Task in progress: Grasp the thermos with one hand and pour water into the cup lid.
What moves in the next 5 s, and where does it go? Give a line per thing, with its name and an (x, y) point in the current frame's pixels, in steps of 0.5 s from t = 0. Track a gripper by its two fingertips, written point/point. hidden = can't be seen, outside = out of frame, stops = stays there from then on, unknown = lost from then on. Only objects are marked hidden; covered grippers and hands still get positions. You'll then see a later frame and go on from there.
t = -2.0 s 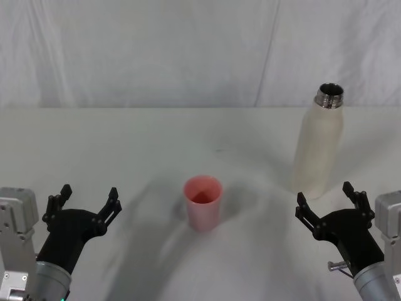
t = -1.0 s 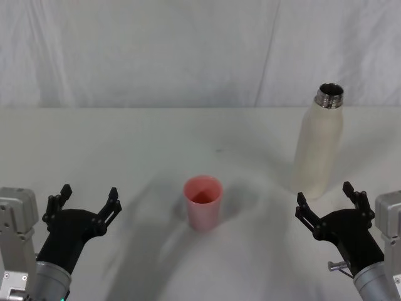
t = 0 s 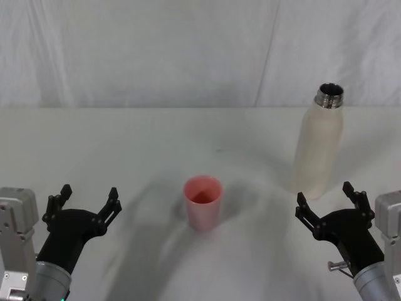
robot's right gripper: (300, 191)/(343, 183) (300, 191)/(343, 183) (300, 191)/(343, 183) (302, 192)/(345, 183) (310, 183)/(351, 178) (315, 171)/(354, 166) (308, 164)/(346, 158) (305, 166)/(342, 160) (304, 166)/(340, 160) (299, 160)/(334, 155) (294, 157)/(329, 153)

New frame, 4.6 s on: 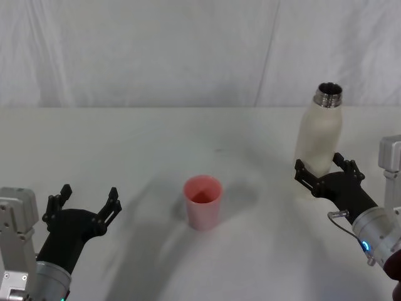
cream thermos bottle: (318, 144) (317, 144) (315, 144) (314, 144) (313, 143) (313, 142) (314, 141) (314, 141) (316, 136) (317, 133) (312, 134)
robot's right gripper: (298, 159)/(334, 154) (293, 157)/(329, 152) (293, 154)/(328, 151) (291, 151)/(326, 147) (288, 148)/(322, 143) (288, 148)/(321, 144) (289, 148)/(322, 144) (289, 148)/(321, 143) (291, 143)/(325, 136) (294, 143)/(330, 131) (290, 147)/(326, 131)

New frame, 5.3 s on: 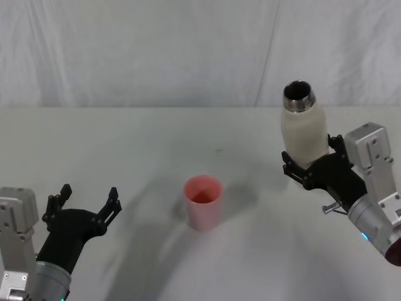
cream thermos bottle: (306, 136) (297, 142) (292, 147) (284, 155) (277, 161) (277, 160) (277, 159) (276, 158) (272, 156) stops
robot's right gripper: (284, 150)/(319, 132) (275, 158)/(310, 135) (276, 159)/(309, 133) (268, 167)/(298, 138) (267, 171)/(293, 140) (271, 169)/(295, 138) (271, 168)/(293, 137) (270, 165)/(291, 134) (266, 163)/(287, 132) stops

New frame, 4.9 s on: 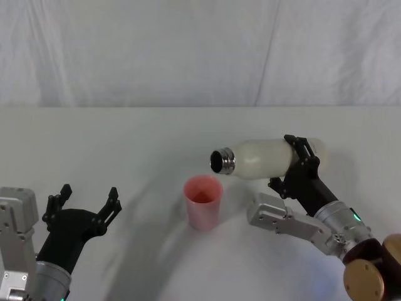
robot's right gripper: (267, 165)/(286, 135) (268, 164)/(286, 134) (267, 162)/(282, 132) (267, 159)/(281, 129) (268, 157)/(281, 127) stops

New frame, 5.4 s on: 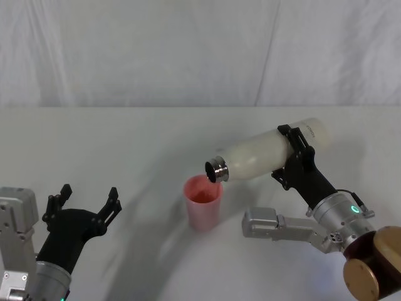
cream thermos bottle: (270, 150) (270, 150) (269, 150) (270, 151) (272, 151) (277, 145) (290, 138) (309, 130) (316, 131) (319, 134) (312, 136)
robot's right gripper: (267, 155)/(280, 126) (268, 155)/(280, 126) (267, 155)/(279, 125) (268, 155)/(280, 126) (268, 155)/(282, 125) (267, 154)/(288, 123) (276, 150)/(309, 124) (289, 140)/(325, 125) (294, 141)/(328, 134) (292, 142)/(326, 136) (286, 142)/(319, 137)

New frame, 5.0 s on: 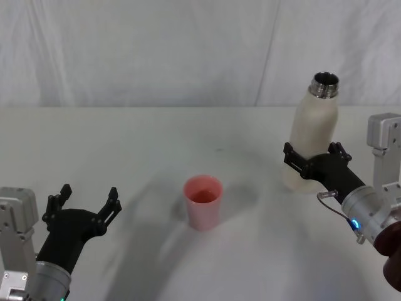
cream thermos bottle: (312, 136) (307, 137) (301, 140) (298, 142) (297, 144) (297, 145) (298, 146) (296, 147) (292, 147) stops
robot's right gripper: (286, 142)/(319, 137) (282, 144)/(314, 139) (276, 148)/(308, 142) (274, 149)/(306, 143) (273, 151)/(305, 144) (273, 151)/(306, 145) (273, 151)/(307, 144) (275, 155)/(308, 148) (271, 164)/(305, 155) (282, 172)/(317, 163) (283, 169)/(320, 159)

